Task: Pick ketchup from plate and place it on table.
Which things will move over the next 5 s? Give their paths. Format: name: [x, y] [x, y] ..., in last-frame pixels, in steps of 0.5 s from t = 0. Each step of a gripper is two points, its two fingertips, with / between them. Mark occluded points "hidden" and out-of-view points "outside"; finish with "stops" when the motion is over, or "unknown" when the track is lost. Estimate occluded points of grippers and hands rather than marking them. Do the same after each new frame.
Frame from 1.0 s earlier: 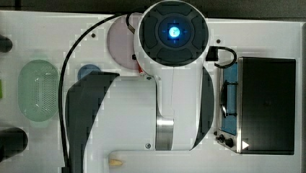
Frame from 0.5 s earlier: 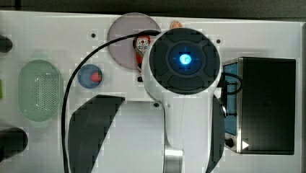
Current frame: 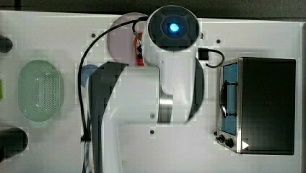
red ketchup bottle: [142, 54] [142, 54] [142, 55] [142, 57] hidden hidden [142, 58] [145, 60] hidden [161, 100] [161, 107]
gripper: [169, 80]/[148, 60] [161, 74]/[139, 65] [160, 61]/[139, 57] [155, 55]/[135, 52] [153, 56]/[135, 55] [150, 48]/[136, 47] [153, 55]/[139, 54] [165, 54]/[147, 49] [172, 78]/[155, 68] [169, 100]/[156, 91] [169, 111]/[154, 100]

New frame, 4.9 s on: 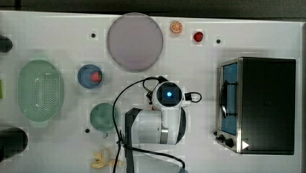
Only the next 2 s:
gripper: [169, 110]/[156, 100] [172, 105]/[155, 93] [181, 86]/[160, 69] [185, 86]/[159, 63] [185, 92]/[159, 68]

